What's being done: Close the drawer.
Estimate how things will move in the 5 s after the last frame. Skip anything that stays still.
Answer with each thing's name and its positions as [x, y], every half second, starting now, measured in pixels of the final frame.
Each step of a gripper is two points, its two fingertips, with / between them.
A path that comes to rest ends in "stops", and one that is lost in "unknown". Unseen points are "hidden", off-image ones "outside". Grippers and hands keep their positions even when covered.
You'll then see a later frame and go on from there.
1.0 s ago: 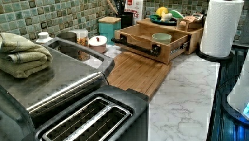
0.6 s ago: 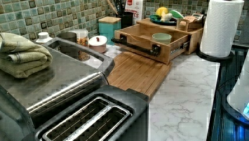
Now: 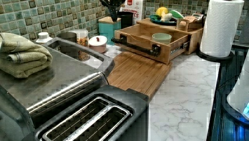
wooden drawer with black handle: [152, 42] [152, 42] [152, 42] [152, 42] [152, 42] [152, 42] [155, 41] [162, 37] [169, 34] stops
black robot gripper: [114, 21]/[116, 21] [117, 34]/[119, 34] [118, 50]/[121, 51] [118, 53]/[120, 53] [119, 52]/[121, 52] [125, 51]/[128, 51] [131, 49]/[133, 49] [140, 44]/[143, 45] [150, 40]/[153, 41] stops

